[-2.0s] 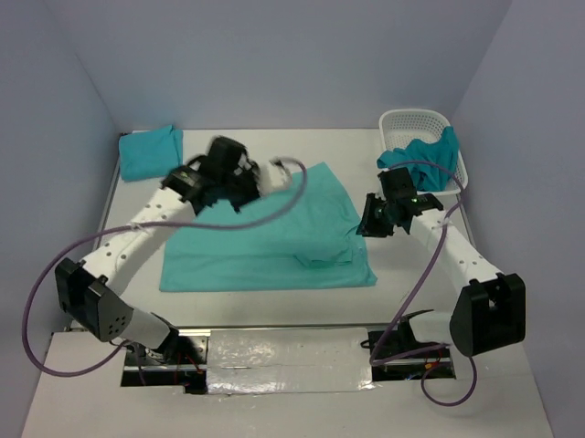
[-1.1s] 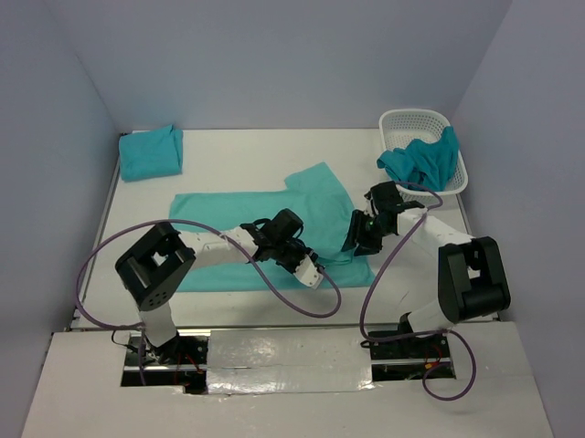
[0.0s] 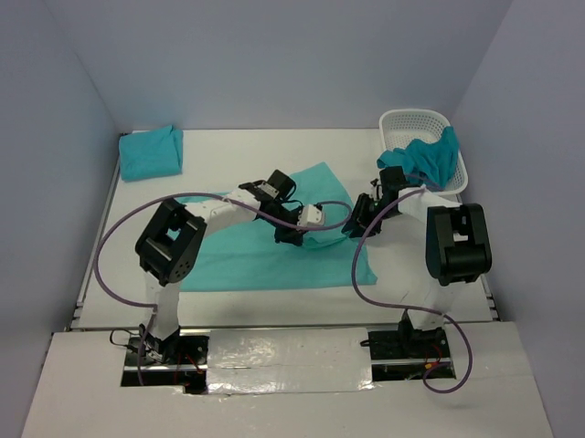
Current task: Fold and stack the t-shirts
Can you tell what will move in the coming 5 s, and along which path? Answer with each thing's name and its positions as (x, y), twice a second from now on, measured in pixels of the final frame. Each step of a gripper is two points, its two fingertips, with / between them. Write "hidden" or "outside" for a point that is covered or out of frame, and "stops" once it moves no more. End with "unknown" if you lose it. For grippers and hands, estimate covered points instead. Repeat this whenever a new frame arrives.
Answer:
light turquoise t-shirt: (272, 237) (272, 237) (272, 237) (272, 237) (272, 237) (272, 237) (272, 237) (270, 239) (269, 245) (268, 253) (268, 258)
robot's left gripper: (301, 245)/(301, 245) (293, 226)/(295, 230) (261, 188)/(266, 193) (210, 190)/(216, 193) (179, 195)/(187, 198) (161, 194)/(178, 193) (167, 197)/(183, 196) (186, 197)/(186, 197) (182, 198)/(182, 198) (175, 214)/(175, 214) (171, 235)/(171, 235)
robot's right gripper: (343, 230)/(350, 235) (354, 205)/(355, 205) (329, 238)/(329, 238) (322, 243)/(322, 243) (313, 215)/(313, 215) (321, 142)/(339, 147) (312, 172)/(327, 174) (324, 173)/(324, 173) (337, 206)/(337, 206) (339, 216)/(339, 216) (347, 251)/(347, 251)

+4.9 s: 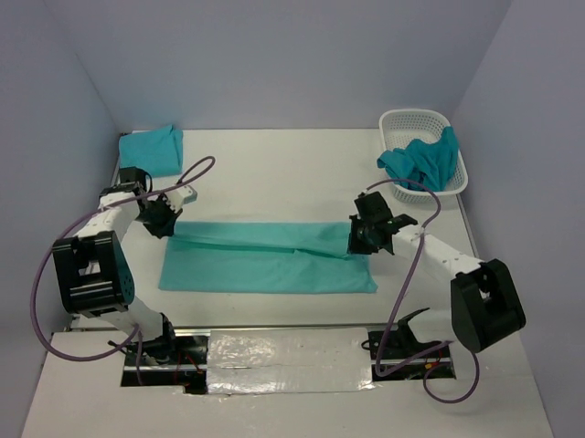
light turquoise t-shirt: (268, 258) (267, 258) (266, 258) (266, 258) (264, 256) (260, 250) (255, 245) (256, 235) (263, 223) (269, 214) (269, 214)
robot's left gripper: (172, 233)/(172, 233) (167, 242)/(174, 251) (156, 202)/(157, 202) (179, 234)/(179, 234) (172, 194)/(183, 201) (167, 217)/(177, 222) (172, 229)/(172, 229) (178, 242)/(178, 242) (212, 258)/(212, 258) (176, 232)/(180, 233) (175, 225)/(181, 226)
robot's right gripper: (349, 250)/(349, 250) (340, 255)/(355, 257) (310, 216)/(310, 216) (301, 260)/(301, 260) (305, 237)/(324, 239) (345, 282)/(363, 291) (353, 254)/(353, 254) (326, 165)/(326, 165) (318, 135)/(337, 143) (327, 169)/(353, 176) (271, 287)/(288, 292)

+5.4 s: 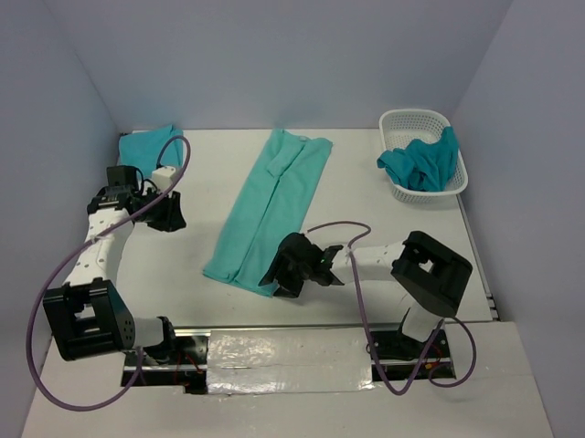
light turquoise t-shirt: (269, 214) (272, 220) (280, 228) (284, 224) (285, 213) (286, 202) (289, 192) (291, 185) stops
robot's left gripper: (180, 222)/(186, 224) (184, 220)/(189, 223) (235, 260)/(230, 273) (249, 295)/(236, 305) (249, 304)/(249, 304) (257, 262)/(257, 262) (264, 200)/(264, 200) (262, 179)/(262, 179) (260, 170)/(263, 176) (244, 148)/(249, 153) (250, 191)/(252, 196)
robot's right gripper: (261, 283)/(275, 292) (267, 287)/(267, 287) (304, 302)/(304, 302) (303, 300)/(312, 304) (308, 307)/(311, 309) (319, 282)/(319, 282) (318, 200)/(318, 200) (317, 183)/(317, 183) (317, 180)/(325, 186) (319, 155)/(319, 155) (289, 204)/(289, 204)

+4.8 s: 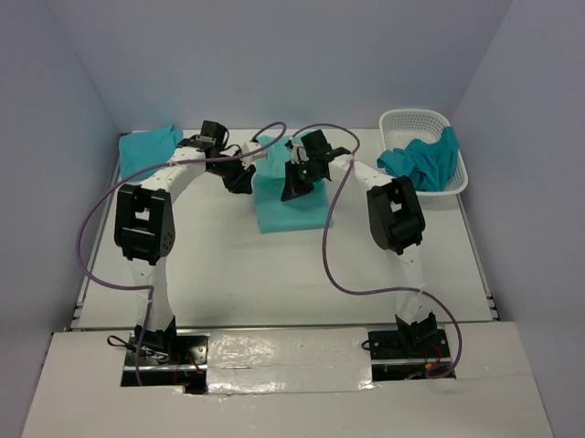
light turquoise t-shirt: (292, 183) (292, 183) (292, 183) (292, 183) (293, 183) (294, 202) (292, 237) (290, 243) (290, 227) (294, 207) (297, 198)
robot's left gripper: (250, 187)/(252, 192) (249, 190)/(251, 195) (254, 191)/(256, 200) (269, 218)/(257, 240) (271, 225)/(267, 233) (263, 229)/(263, 229) (250, 261)/(250, 261) (261, 225)/(261, 225) (265, 199)/(265, 199) (274, 174)/(274, 174) (275, 163)/(284, 171)
robot's right gripper: (283, 199)/(283, 199) (299, 179)/(299, 179) (311, 161)/(313, 162) (325, 202)/(341, 207) (318, 220)/(327, 223) (323, 232)/(323, 232) (319, 285)/(319, 285) (327, 252)/(327, 252) (329, 219)/(329, 219) (331, 194)/(332, 195) (346, 165)/(354, 169)

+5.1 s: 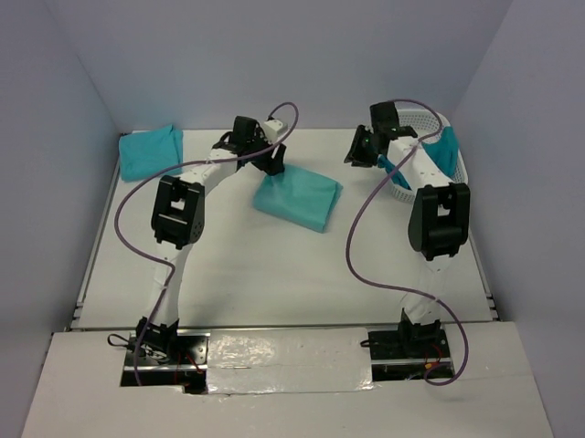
light turquoise t-shirt: (297, 197) (297, 197) (294, 196) (282, 179) (281, 179) (281, 179) (286, 183) (273, 181) (222, 169) (184, 155) (149, 146)
robot's left gripper: (271, 159)/(284, 169) (276, 135)/(276, 135) (285, 177)/(286, 177) (257, 149)/(275, 151) (240, 151)/(260, 156) (245, 175)/(262, 175) (266, 188)/(269, 187) (254, 186)/(255, 186) (202, 164)/(203, 165) (154, 134)/(155, 134) (118, 140)/(119, 140)
robot's right gripper: (344, 162)/(350, 164) (315, 181)/(315, 181) (329, 192)/(329, 192) (333, 180)/(340, 184) (309, 179)/(321, 185) (311, 191)/(318, 195) (312, 193)/(317, 195) (316, 197)/(327, 202) (324, 194)/(336, 198) stops

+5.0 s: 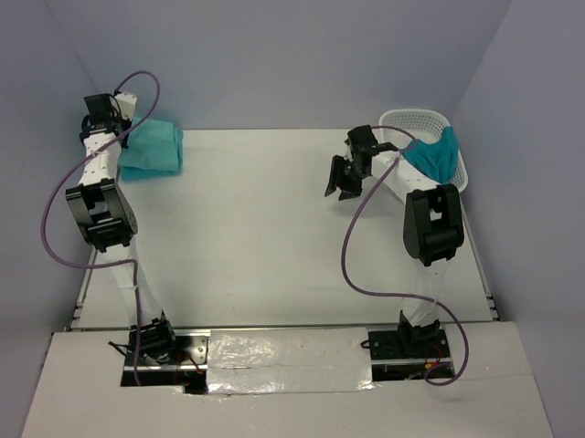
dark teal t-shirt: (423, 162) (423, 162) (423, 162) (423, 162) (422, 164) (419, 121) (317, 157) (260, 215) (244, 252) (253, 253) (268, 255)
robot's left gripper: (118, 140)/(119, 140) (92, 135)/(116, 140) (150, 139)/(170, 146) (182, 186)/(197, 193) (180, 188)/(196, 195) (179, 187)/(195, 194) (157, 179)/(176, 184) (133, 173)/(154, 177) (163, 205)/(178, 208) (160, 210)/(176, 217) (161, 205)/(176, 213)
robot's right gripper: (326, 195)/(338, 198) (317, 193)/(330, 196) (352, 121)/(366, 126) (416, 150)/(433, 164) (402, 172)/(402, 172) (430, 109)/(430, 109) (380, 58)/(380, 58) (297, 169)/(322, 171) (248, 256)/(263, 243) (270, 274)/(278, 270) (266, 217)/(266, 217)

